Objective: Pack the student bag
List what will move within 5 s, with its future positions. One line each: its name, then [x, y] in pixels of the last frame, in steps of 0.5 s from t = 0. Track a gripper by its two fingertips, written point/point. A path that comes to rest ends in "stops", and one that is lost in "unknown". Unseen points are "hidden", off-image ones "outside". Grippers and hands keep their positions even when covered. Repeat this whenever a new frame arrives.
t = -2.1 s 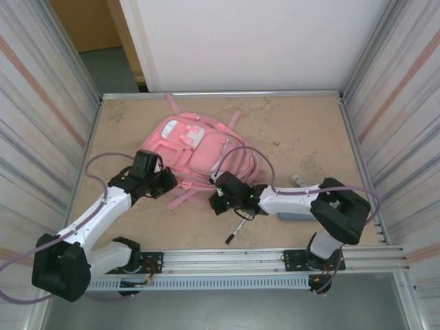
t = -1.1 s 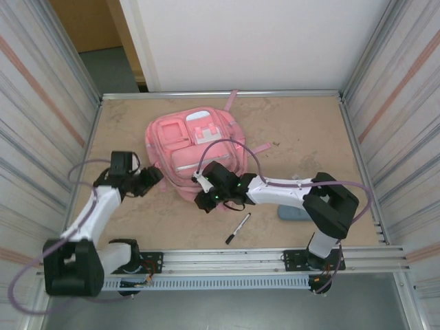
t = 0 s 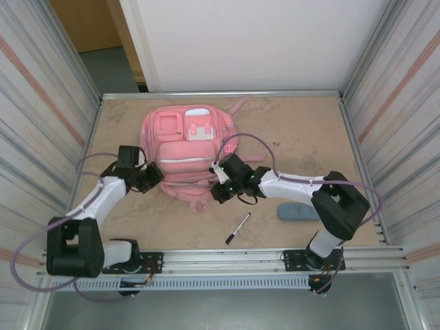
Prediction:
robot's left gripper: [159, 176]/[159, 176] [148, 163]/[157, 157] [153, 197]/[164, 189] [158, 190]/[158, 190] [143, 181]/[143, 181] [148, 172]/[156, 168] [180, 157]/[195, 162] [185, 166]/[187, 168] [188, 157]/[188, 157] [182, 163]/[195, 169] [177, 169]/[183, 172]
robot's right gripper: [213, 194]/[213, 194] [191, 201]/[191, 201] [180, 206]/[181, 206] [185, 206]/[185, 205] [229, 183]/[230, 183] [241, 177]/[249, 174] [263, 152]/[289, 151] [256, 161]/[279, 160] [222, 153]/[236, 148] [214, 160]/[225, 154] [211, 160]/[220, 154]

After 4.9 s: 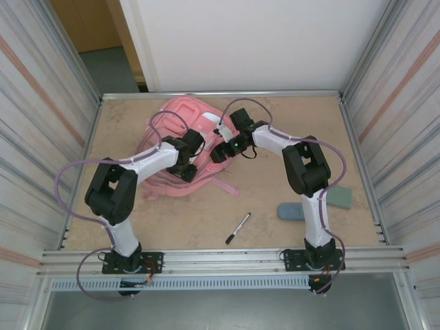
pink backpack: [188, 147] [187, 147] [187, 147] [190, 148] [193, 149] [197, 149] stops
robot's left gripper: [176, 169]/[186, 175] [178, 168]/[178, 168] [178, 163]/[178, 163] [181, 162]/[182, 162] [186, 163]/[186, 163] [192, 163]/[193, 163] [193, 161]/[194, 161] [194, 162]/[195, 162] stops
robot's right gripper: [211, 159]/[220, 153] [210, 162]/[216, 158] [213, 162]/[213, 162] [216, 158]/[216, 158] [222, 161]/[222, 161] [214, 167]/[214, 167] [225, 161]/[232, 160] [216, 163]/[223, 159] [220, 163]/[222, 162] [215, 167]/[215, 167] [195, 191]/[201, 187]

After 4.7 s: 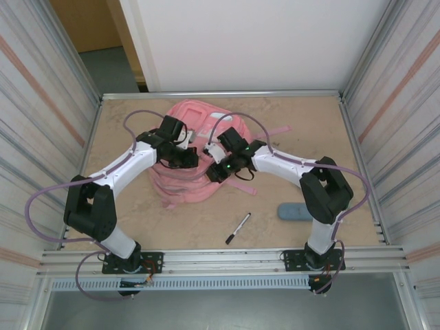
pink backpack: [199, 150] [199, 149] [199, 149] [199, 149] [199, 149] [199, 149] [199, 149] [198, 149] [197, 149] [201, 147] [208, 148]
robot's left gripper: [196, 162]/[196, 162] [196, 158]/[202, 157] [199, 176]/[210, 174] [198, 182]/[208, 181] [206, 180]/[208, 180] [206, 185]/[208, 185] [204, 179]/[204, 179] [201, 177]/[201, 177] [200, 178]/[201, 178] [180, 179]/[180, 179] [190, 175]/[190, 175]
robot's right gripper: [207, 178]/[207, 177] [208, 186]/[215, 183] [223, 169]/[233, 169] [222, 167]/[231, 168] [221, 167]/[231, 169] [227, 166]/[236, 170] [226, 166]/[235, 170] [201, 168]/[209, 173] [205, 170]/[206, 171] [219, 164]/[219, 164] [234, 155]/[239, 160]

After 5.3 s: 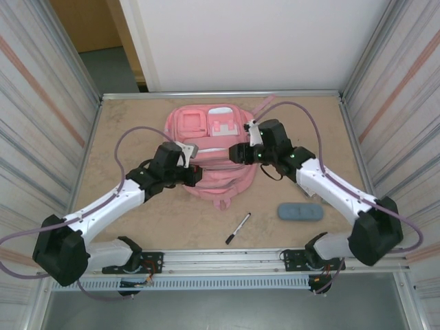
pink backpack: [212, 149] [214, 150] [216, 152] [218, 155] [220, 158] stops
robot's left gripper: [201, 170]/[201, 170] [207, 171]/[207, 171] [201, 167]/[201, 167] [160, 161]/[160, 160] [193, 174]/[200, 173] [206, 185]/[212, 185] [210, 183]/[211, 183] [177, 178]/[177, 178] [205, 188]/[213, 190] [209, 182]/[218, 184] [210, 181]/[217, 182]
robot's right gripper: [229, 152]/[237, 151] [214, 177]/[220, 166] [214, 169]/[214, 169] [218, 176]/[218, 175] [220, 177]/[220, 176] [221, 179]/[221, 179] [222, 178]/[222, 177] stops

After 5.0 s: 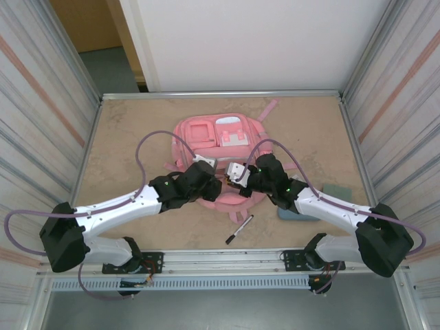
robot's left gripper: [210, 181]/[217, 182] [214, 180]/[215, 180] [193, 172]/[194, 172] [204, 189]/[212, 192] [206, 185]/[213, 188] [214, 186]/[215, 187] [214, 184]/[216, 184] [208, 181]/[209, 181] [188, 180]/[194, 181] [206, 191]/[215, 194] [207, 198]/[217, 200]
robot's right gripper: [225, 178]/[225, 178] [225, 178]/[225, 178] [225, 179]/[225, 179] [226, 182]/[226, 181] [226, 181]/[226, 181] [226, 181]/[227, 180] [226, 180]/[226, 180] [224, 180]/[225, 179] [227, 182]/[227, 181] [223, 191]/[225, 178] [249, 157]/[272, 156]

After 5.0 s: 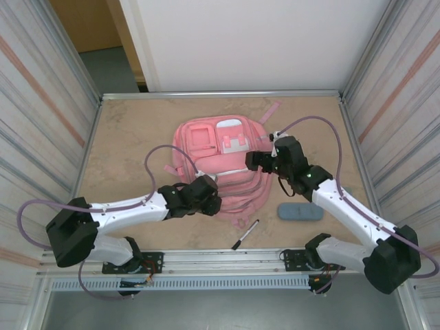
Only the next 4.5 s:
pink backpack: [223, 164] [222, 163] [222, 163] [221, 162] [224, 160] [228, 158] [234, 157] [236, 155] [235, 152] [233, 149]
robot's left gripper: [207, 198]/[217, 200] [212, 196]/[212, 196] [212, 197]/[212, 197] [205, 191]/[205, 191] [201, 189]/[201, 189] [199, 185]/[199, 185] [224, 188]/[224, 188] [230, 189]/[230, 189] [214, 180]/[214, 180] [217, 175]/[217, 175]
robot's right gripper: [248, 157]/[271, 156] [242, 172]/[258, 181] [245, 176]/[248, 178] [245, 170]/[246, 170] [251, 162]/[252, 163] [256, 159]/[257, 159] [241, 166]/[257, 180] [240, 182]/[243, 186] [234, 175]/[235, 177] [241, 169]/[241, 170]

